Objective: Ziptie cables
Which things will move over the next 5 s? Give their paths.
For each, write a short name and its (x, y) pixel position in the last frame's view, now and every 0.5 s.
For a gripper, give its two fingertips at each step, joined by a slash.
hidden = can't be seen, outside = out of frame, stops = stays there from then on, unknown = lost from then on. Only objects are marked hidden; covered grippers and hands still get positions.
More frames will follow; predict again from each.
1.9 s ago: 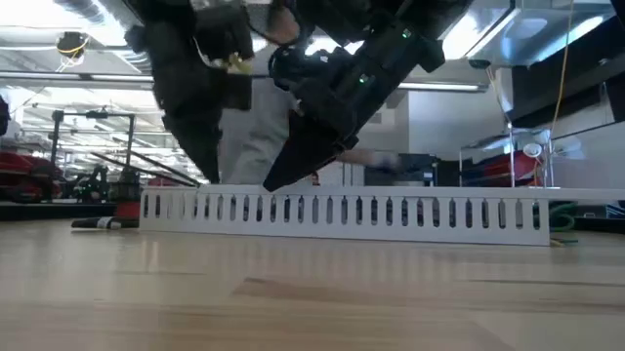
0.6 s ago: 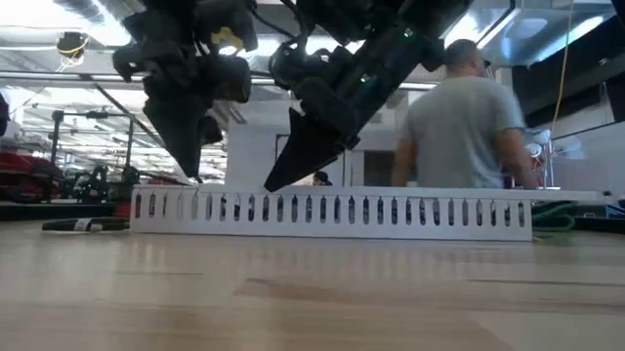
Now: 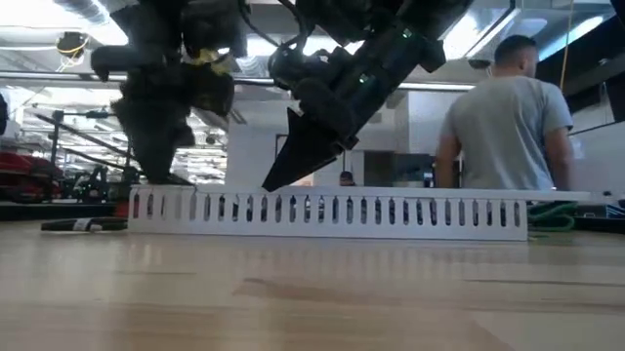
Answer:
white slotted cable duct: (324, 213) (324, 213) (322, 213) (322, 213) (301, 211) (296, 211) (291, 211) (283, 210) (276, 210) stops
white duct cover: (390, 192) (390, 192) (386, 192) (386, 192) (350, 193) (344, 193) (337, 193) stops
black cable bundle with white label: (287, 221) (287, 221) (285, 221) (286, 221) (260, 220) (255, 220) (249, 220) (239, 220) (230, 220) stops
left gripper: (157, 187)/(164, 185) (185, 169)/(189, 168) (168, 186)/(174, 184) (174, 189)/(179, 187) (163, 178)/(169, 175) (170, 183)/(176, 180) (163, 191)/(170, 188) (112, 205)/(120, 199) (94, 193)/(101, 190) (92, 192)/(99, 190) (81, 226)/(93, 222)

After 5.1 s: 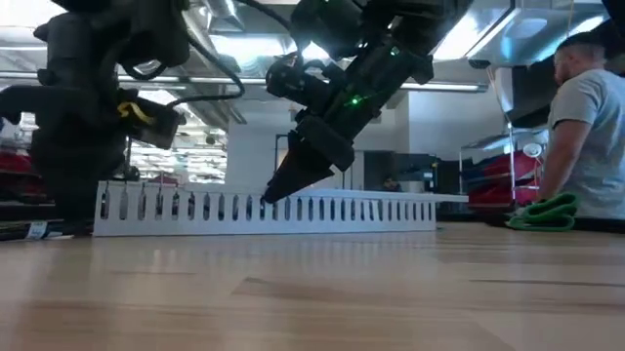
white slotted cable duct: (274, 210) (272, 210) (270, 210) (270, 210) (270, 210) (274, 210) (280, 197) (278, 192) (279, 185) (278, 182) (277, 205)
white duct cover: (334, 192) (333, 192) (331, 192) (331, 192) (334, 192) (336, 192) (344, 184) (343, 181) (346, 172) (346, 170) (346, 188)
black cable bundle with white label: (228, 219) (227, 219) (225, 219) (225, 219) (225, 219) (229, 218) (236, 203) (235, 198) (233, 187) (231, 184) (228, 213)
left gripper: (78, 234)/(91, 230) (123, 183)/(132, 179) (168, 132)/(174, 129) (159, 183)/(165, 181) (146, 205)/(152, 197) (152, 209)/(157, 200) (160, 182)/(165, 176) (160, 175)/(165, 169) (157, 156)/(162, 152) (151, 151)/(157, 148) (159, 168)/(165, 165)
right gripper: (267, 203)/(263, 197) (263, 203)/(260, 197) (260, 203)/(257, 198) (260, 203)/(257, 198) (260, 203)/(257, 197) (267, 193)/(264, 188) (270, 162)/(267, 157) (264, 141)/(260, 135) (253, 135)/(246, 127) (240, 146)/(232, 137) (237, 162)/(225, 152)

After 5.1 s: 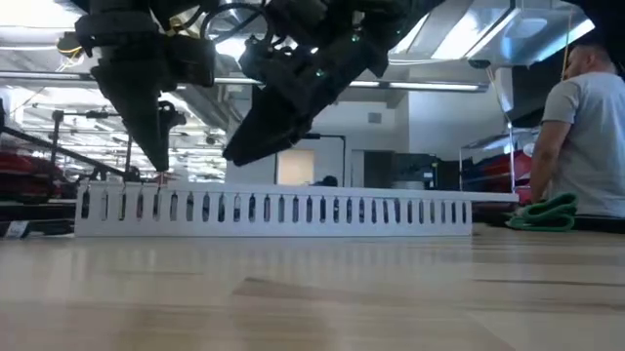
white slotted cable duct: (276, 211) (276, 211) (276, 211) (276, 211) (276, 211) (276, 211) (276, 211) (278, 210) (283, 210) (284, 209) (291, 207)
white duct cover: (346, 192) (346, 192) (346, 192) (346, 192) (346, 192) (346, 192) (346, 192) (347, 192) (351, 191) (352, 191) (358, 190)
black cable bundle with white label: (228, 220) (228, 220) (228, 220) (228, 220) (228, 220) (228, 220) (228, 220) (230, 220) (236, 219) (238, 218) (246, 216)
left gripper: (161, 173)/(167, 170) (162, 173)/(168, 170) (166, 173)/(171, 169) (164, 175)/(169, 171) (156, 176)/(165, 176) (145, 177)/(160, 180) (133, 189)/(153, 190) (135, 209)/(148, 202) (143, 213)/(150, 204) (147, 212)/(154, 204) (155, 208)/(161, 200)
right gripper: (236, 165)/(224, 155) (240, 169)/(225, 161) (241, 169)/(224, 161) (241, 169)/(224, 161) (241, 169)/(225, 161) (241, 169)/(225, 161) (241, 169)/(225, 161) (245, 168)/(230, 159) (254, 168)/(242, 155) (261, 175)/(255, 168) (272, 188)/(268, 182)

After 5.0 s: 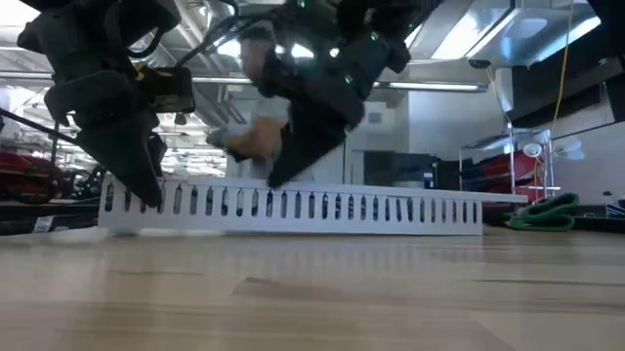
white slotted cable duct: (291, 207) (291, 209) (299, 210) (306, 210) (307, 210) (308, 210) (308, 210) (306, 209) (305, 209) (308, 209) (310, 210)
white duct cover: (358, 190) (353, 191) (333, 189) (327, 188) (327, 188) (328, 188) (322, 187) (319, 186) stops
black cable bundle with white label: (246, 216) (245, 219) (252, 219) (258, 219) (259, 219) (259, 219) (257, 219) (252, 219) (253, 219) (259, 219) (263, 219)
left gripper: (155, 208)/(161, 200) (153, 213)/(160, 205) (158, 217)/(163, 208) (161, 208)/(168, 202) (129, 175)/(148, 185) (114, 203)/(132, 200) (116, 204)/(126, 199) (103, 205)/(114, 200) (86, 200)/(104, 199) (62, 201)/(87, 206) (76, 236)/(92, 233)
right gripper: (272, 188)/(268, 182) (267, 199)/(265, 191) (237, 198)/(235, 191) (228, 197)/(226, 190) (232, 198)/(229, 190) (233, 198)/(230, 190) (224, 196)/(222, 189) (211, 194)/(209, 187) stops

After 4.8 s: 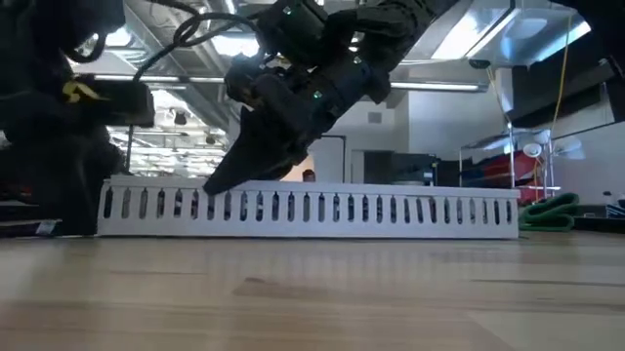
white slotted cable duct: (310, 210) (311, 210) (311, 210) (325, 211) (335, 213) stops
white duct cover: (316, 187) (318, 187) (318, 187) (326, 189) (333, 190) stops
black cable bundle with white label: (262, 219) (265, 219) (266, 219) (280, 220) (292, 221) stops
left gripper: (72, 236)/(90, 233) (82, 237)/(96, 234) (84, 236)/(96, 234) (98, 224)/(111, 220) (110, 204)/(122, 200) (133, 141)/(118, 139) (155, 74)/(104, 83) (136, 30)/(94, 70) (135, 0)/(113, 62) (129, 16)/(119, 81) (143, 50)/(121, 111)
right gripper: (208, 195)/(206, 187) (209, 195)/(207, 187) (209, 195)/(207, 187) (216, 192)/(213, 186) (244, 174)/(240, 168) (350, 103)/(365, 102) (438, 60)/(477, 76) (494, 47)/(523, 83) (511, 48)/(538, 98) (495, 57)/(521, 115) (492, 73)/(517, 127)

